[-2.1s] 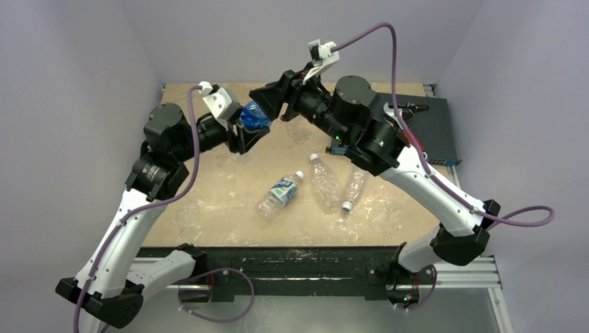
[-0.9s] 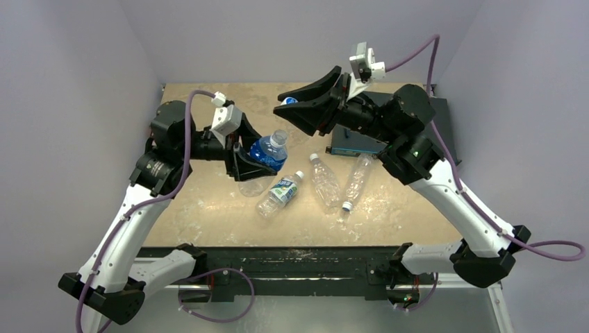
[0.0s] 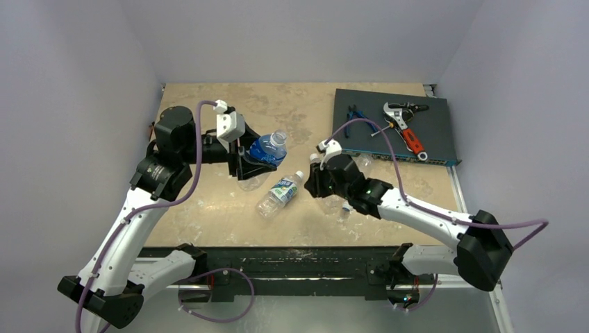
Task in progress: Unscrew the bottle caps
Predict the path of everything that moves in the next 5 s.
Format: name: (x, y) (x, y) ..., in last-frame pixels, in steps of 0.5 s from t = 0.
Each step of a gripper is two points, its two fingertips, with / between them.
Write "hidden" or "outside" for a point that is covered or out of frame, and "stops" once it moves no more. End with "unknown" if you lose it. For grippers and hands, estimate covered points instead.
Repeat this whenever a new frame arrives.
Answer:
clear bottle with dark blue label: (263, 157) (263, 158) (262, 159) (262, 158) (262, 157) (261, 156) (259, 154) (266, 141) (281, 127) (289, 126) (294, 125)
robot's left gripper: (275, 148)/(277, 165) (274, 149)/(276, 166) (272, 150)/(274, 168) (272, 149)/(275, 166) (273, 149)/(276, 166) (272, 148)/(275, 165) (272, 146)/(275, 163) (258, 131)/(274, 158) (226, 118)/(254, 139) (228, 125)/(255, 144) (233, 130)/(258, 150)
robot's right gripper: (306, 184)/(313, 182) (299, 202)/(306, 199) (300, 209)/(308, 207) (297, 212)/(313, 207) (277, 163)/(299, 142) (256, 163)/(272, 143) (260, 154)/(270, 142) (263, 139)/(273, 129) (280, 129)/(290, 124) (283, 129)/(293, 125) (287, 124)/(303, 121)

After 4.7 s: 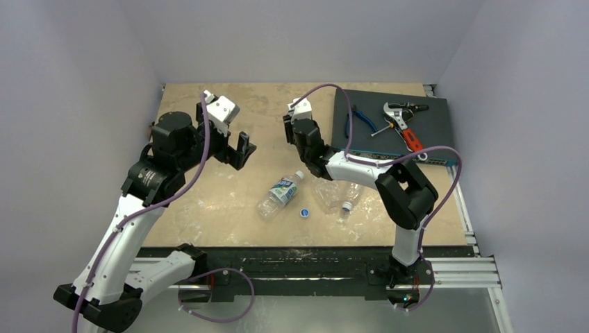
clear bottle with green, white and blue label: (281, 194) (281, 194) (281, 194) (281, 194) (281, 194) (280, 194) (280, 179) (284, 156) stops
robot's left gripper: (229, 126)/(255, 146) (235, 133)/(259, 154) (240, 140)/(262, 162) (256, 162)/(274, 180) (273, 180)/(290, 198) (273, 188)/(289, 206) (275, 188)/(283, 199) (280, 146)/(289, 161) (286, 149)/(295, 164) (288, 146)/(297, 161) (287, 141)/(303, 167)
robot's right gripper: (289, 125)/(299, 122) (284, 126)/(306, 121) (284, 115)/(312, 111) (303, 116)/(332, 116) (324, 132)/(353, 135) (330, 138)/(358, 142) (326, 140)/(353, 145) (318, 116)/(343, 120) (300, 112)/(323, 113) (299, 116)/(314, 116) (298, 119)/(305, 119)

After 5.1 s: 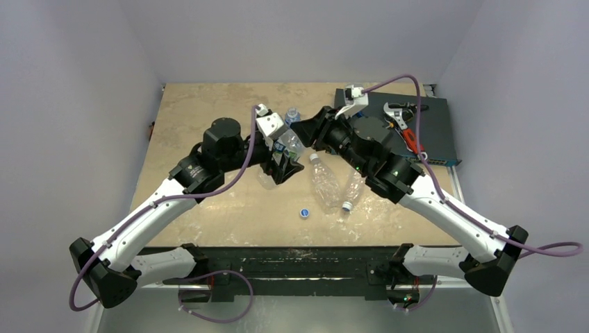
clear bottle with green, white and blue label: (283, 155) (280, 162) (280, 164) (281, 159) (283, 150) (283, 149) (283, 149) (284, 156) (285, 170) (283, 156) (280, 137)
robot's left gripper: (287, 140)/(303, 166) (289, 141)/(303, 167) (292, 145)/(300, 161) (292, 143)/(300, 161) (292, 131)/(300, 152) (292, 131)/(300, 151) (292, 130)/(301, 150) (298, 133)/(303, 155) (305, 150)/(301, 173) (302, 139)/(301, 164) (285, 112)/(296, 133)
robot's right gripper: (292, 124)/(300, 123) (285, 129)/(294, 127) (287, 128)/(296, 125) (287, 108)/(304, 106) (286, 108)/(299, 107) (282, 111)/(296, 109) (286, 113)/(295, 111) (282, 117)/(290, 111) (284, 138)/(285, 125) (283, 144)/(290, 107) (281, 92)/(306, 75)

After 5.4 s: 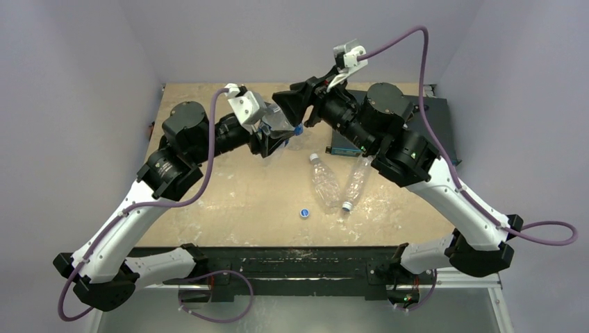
clear bottle with green, white and blue label: (276, 127) (277, 128) (277, 128) (278, 136) (279, 151) (280, 166) (283, 158) (274, 126) (272, 125) (277, 134) (284, 150)
robot's left gripper: (282, 109)/(294, 130) (282, 111)/(294, 131) (282, 111)/(294, 131) (282, 111)/(294, 131) (291, 117)/(299, 139) (301, 147)/(296, 173) (299, 135)/(300, 160) (278, 105)/(291, 125) (277, 104)/(290, 123) (279, 107)/(292, 127) (300, 130)/(302, 154)
robot's right gripper: (274, 93)/(291, 85) (277, 93)/(287, 88) (277, 96)/(289, 90) (279, 97)/(288, 92) (278, 103)/(285, 94) (283, 138)/(281, 124) (279, 122)/(287, 88) (270, 85)/(293, 73) (273, 86)/(283, 81) (273, 88)/(282, 84) (286, 111)/(289, 101)

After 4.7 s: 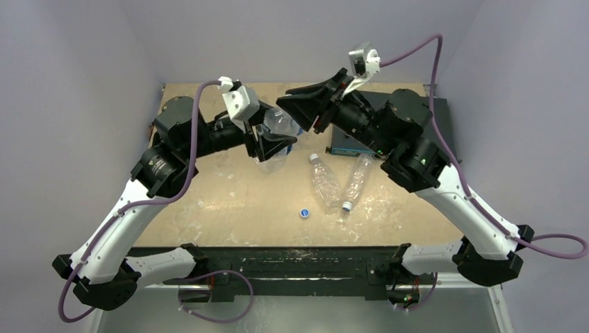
clear bottle with green, white and blue label: (279, 138) (283, 164) (284, 164) (277, 140) (269, 123) (271, 123) (271, 123) (271, 124) (275, 136) (281, 164) (279, 173)
robot's left gripper: (288, 116)/(297, 137) (304, 147)/(299, 171) (304, 154)/(297, 177) (282, 110)/(293, 132) (274, 104)/(288, 124) (274, 105)/(288, 125) (274, 105)/(288, 124) (274, 103)/(288, 123) (284, 113)/(294, 134) (302, 154)/(295, 178) (301, 154)/(295, 179)
robot's right gripper: (280, 96)/(287, 90) (290, 130)/(289, 118) (291, 138)/(289, 114) (275, 88)/(300, 69) (271, 83)/(286, 77) (272, 86)/(284, 81) (272, 86)/(284, 82) (274, 85)/(283, 82) (275, 94)/(283, 89) (284, 137)/(283, 124) (284, 136)/(289, 101)

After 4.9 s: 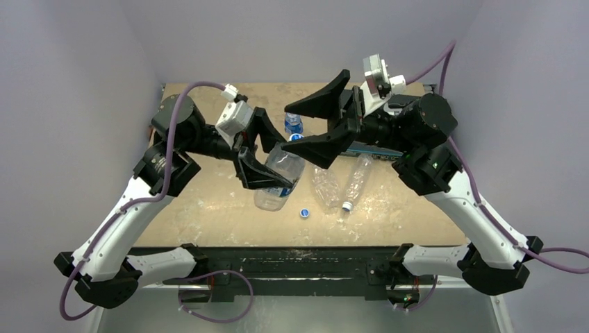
clear bottle with green, white and blue label: (280, 176) (273, 147) (267, 124) (267, 123) (267, 123) (271, 141) (277, 171) (280, 148) (270, 124) stops
robot's left gripper: (301, 158)/(294, 183) (278, 111)/(290, 131) (270, 105)/(285, 123) (270, 104)/(285, 122) (271, 104)/(286, 121) (288, 118)/(295, 141) (298, 154)/(291, 179) (293, 128)/(298, 151) (276, 104)/(289, 124) stops
robot's right gripper: (284, 142)/(286, 107) (282, 82)/(308, 67) (269, 84)/(288, 77) (271, 83)/(280, 80) (270, 84)/(279, 81) (277, 99)/(282, 91) (285, 139)/(283, 126) (280, 102)/(296, 77) (269, 88)/(291, 79) (273, 85)/(284, 81) (273, 86)/(281, 82)

